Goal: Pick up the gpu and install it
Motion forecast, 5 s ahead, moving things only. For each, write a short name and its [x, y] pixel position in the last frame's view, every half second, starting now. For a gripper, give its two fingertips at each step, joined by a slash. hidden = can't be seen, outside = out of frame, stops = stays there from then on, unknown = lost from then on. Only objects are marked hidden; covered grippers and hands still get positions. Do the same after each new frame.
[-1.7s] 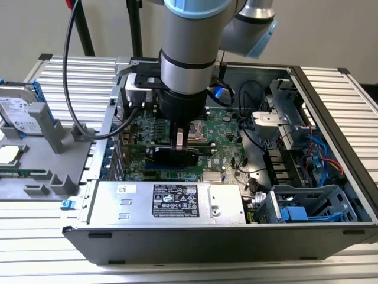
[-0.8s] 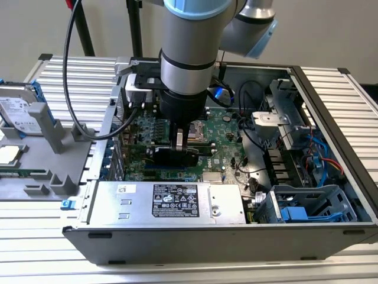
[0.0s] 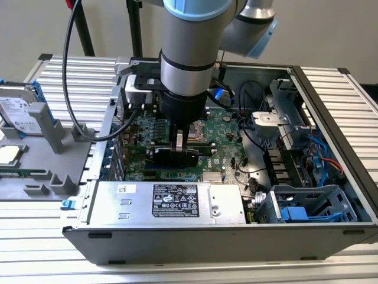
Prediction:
gripper: [174, 156]/[174, 156] [174, 157]/[174, 157] [174, 157]/[174, 157] [173, 158]/[173, 158] [173, 158]/[173, 158] [173, 160]/[173, 160] [173, 160]/[173, 160] [174, 141]/[173, 174] [174, 136]/[173, 169] [174, 130]/[174, 163] [174, 148]/[174, 148]

